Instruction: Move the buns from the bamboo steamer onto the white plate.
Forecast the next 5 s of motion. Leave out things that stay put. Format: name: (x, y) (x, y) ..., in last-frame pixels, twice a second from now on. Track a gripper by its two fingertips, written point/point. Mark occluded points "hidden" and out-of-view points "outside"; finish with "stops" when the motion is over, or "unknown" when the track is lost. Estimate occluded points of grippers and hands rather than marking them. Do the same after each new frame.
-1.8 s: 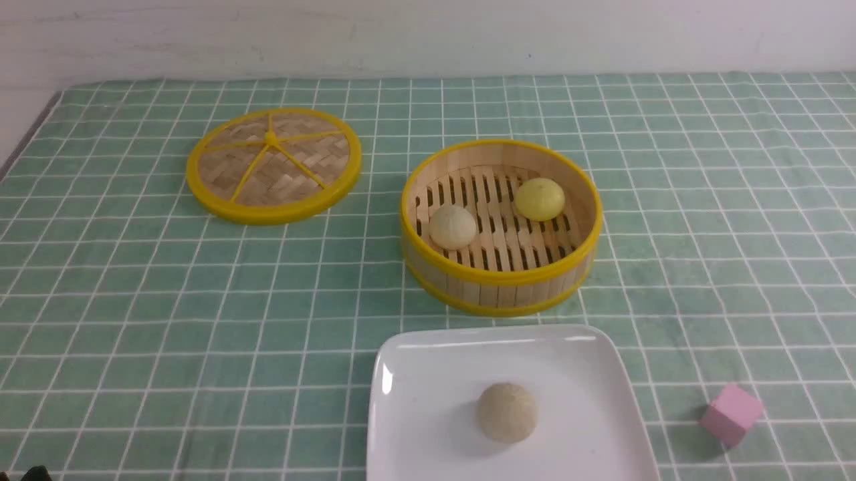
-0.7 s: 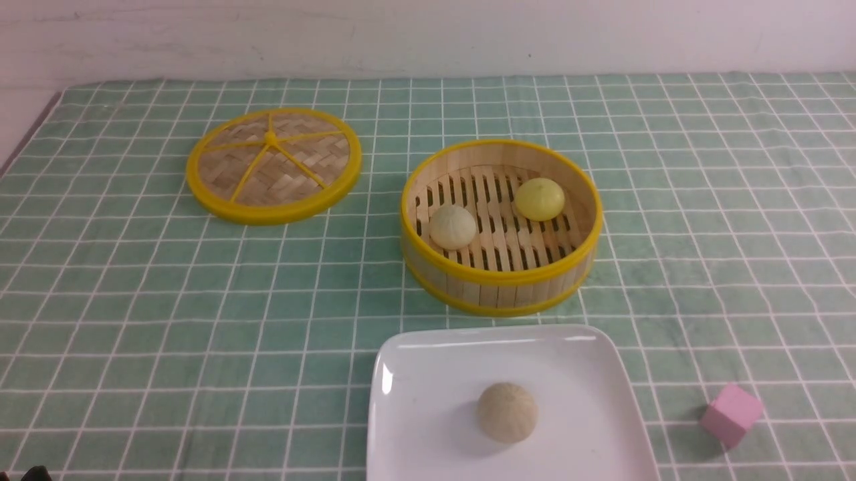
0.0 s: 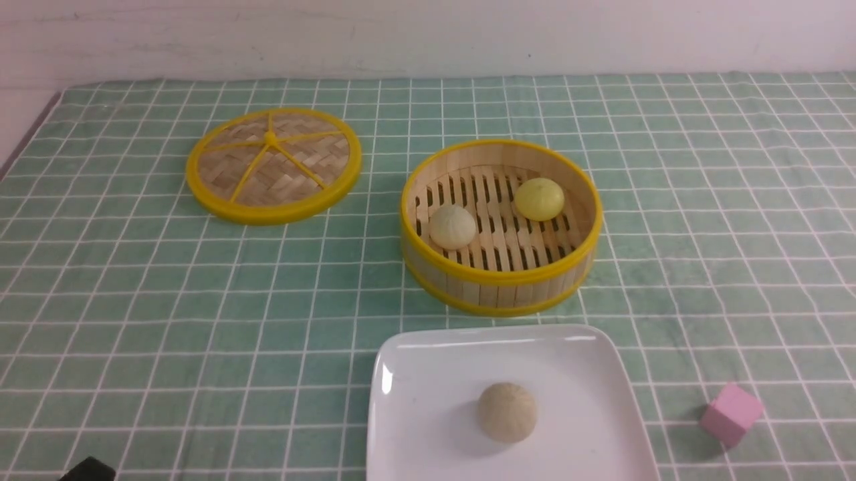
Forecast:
yellow bun: (539, 199) (539, 199) (539, 199) (539, 199) (539, 199) (538, 200) (543, 274) (550, 365) (559, 384) (561, 389) (559, 391)
robot's left gripper: outside/(98, 474) outside/(120, 466) outside outside (246, 464)/(251, 462) (244, 459)/(251, 456) (242, 459)/(251, 454) (241, 456)/(251, 451) (238, 448)/(250, 443) (234, 438)/(248, 433) (268, 295)/(269, 295)
robot's right gripper: outside outside outside (661, 379)/(662, 378) (558, 210)/(582, 205) (537, 214)/(557, 206) (577, 151)/(579, 151) (559, 367)/(562, 365) (555, 383)/(573, 370) (626, 347)/(651, 326) outside

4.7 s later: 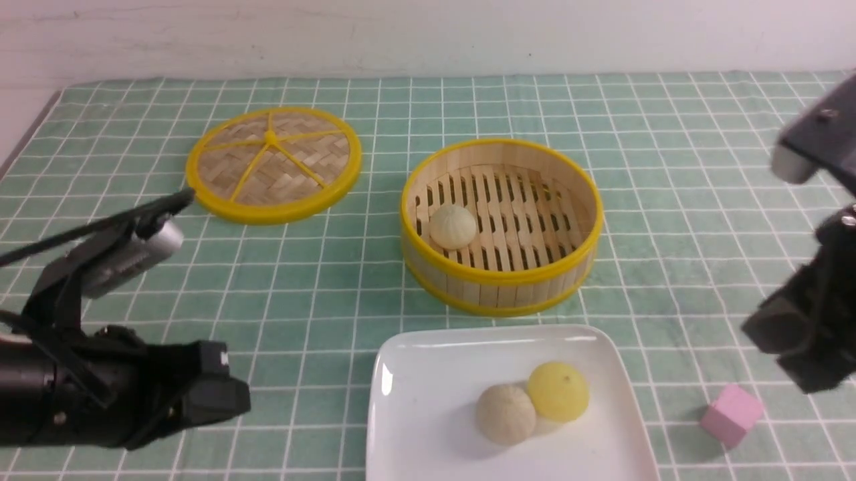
off-white bun: (452, 226) (453, 226) (453, 227) (453, 227) (423, 98) (451, 378) (445, 382) (431, 395) stops
robot's left gripper: (235, 408)/(248, 403) (322, 239)/(323, 239) (433, 193)/(463, 194) (449, 222)/(463, 223) (421, 75)/(425, 75) (452, 351)/(456, 352) (440, 364)/(456, 368) (416, 329)/(452, 339) (413, 312)/(413, 312) (394, 327)/(396, 328) (390, 331)/(392, 331)
robot's right gripper: (736, 335)/(754, 317) outside outside outside outside outside outside outside outside outside outside

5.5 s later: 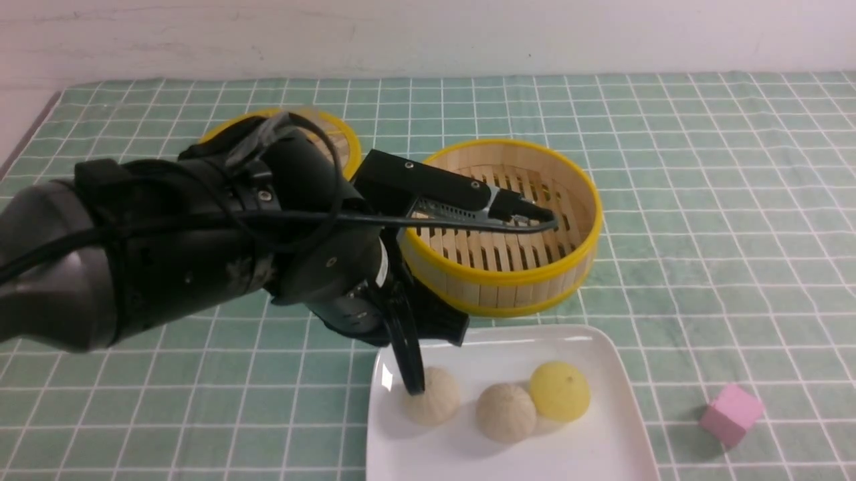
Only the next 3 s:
robot's left gripper: (388, 321)/(391, 322) (294, 257)/(298, 258) (97, 353)/(100, 354) (176, 414)/(180, 416) (137, 424)/(143, 426) (25, 475)/(34, 473) outside

